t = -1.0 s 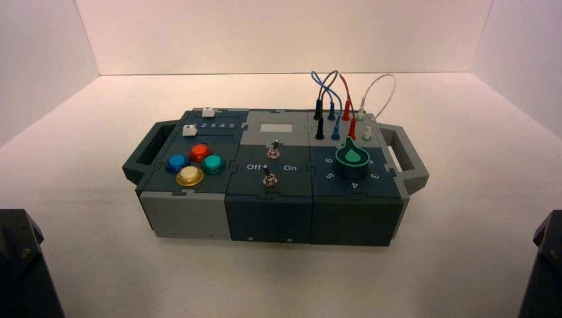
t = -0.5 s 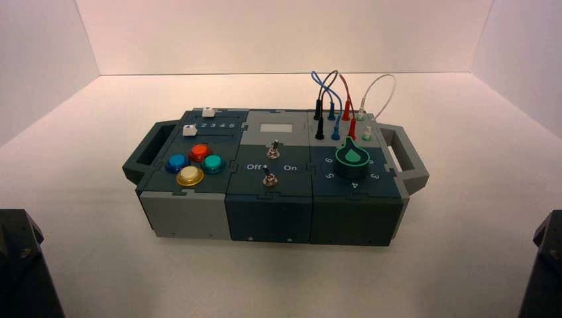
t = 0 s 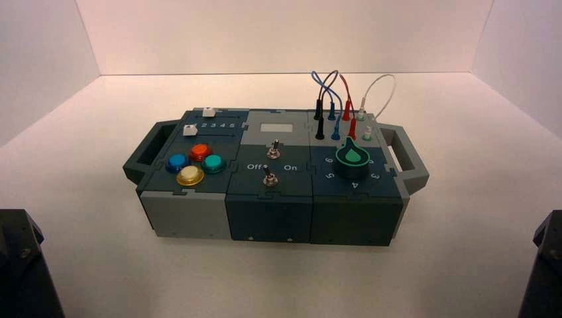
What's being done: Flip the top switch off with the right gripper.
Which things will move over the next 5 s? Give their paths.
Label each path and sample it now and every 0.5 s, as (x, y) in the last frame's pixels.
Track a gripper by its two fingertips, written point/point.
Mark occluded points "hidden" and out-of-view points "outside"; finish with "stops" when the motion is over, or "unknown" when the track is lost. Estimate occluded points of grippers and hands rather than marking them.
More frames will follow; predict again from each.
robot's left gripper: outside (109, 40)/(110, 40) (135, 96)/(135, 96) (150, 122)/(150, 122) (158, 131)/(158, 131) (160, 148)/(160, 148) stops
robot's right gripper: outside outside (365, 33)/(365, 33) (326, 75)/(326, 75) (302, 100)/(302, 100) (287, 140)/(287, 140) (287, 151)/(288, 151) (293, 145)/(294, 145) (286, 142)/(287, 142) (283, 145)/(284, 145) (279, 146)/(279, 146)

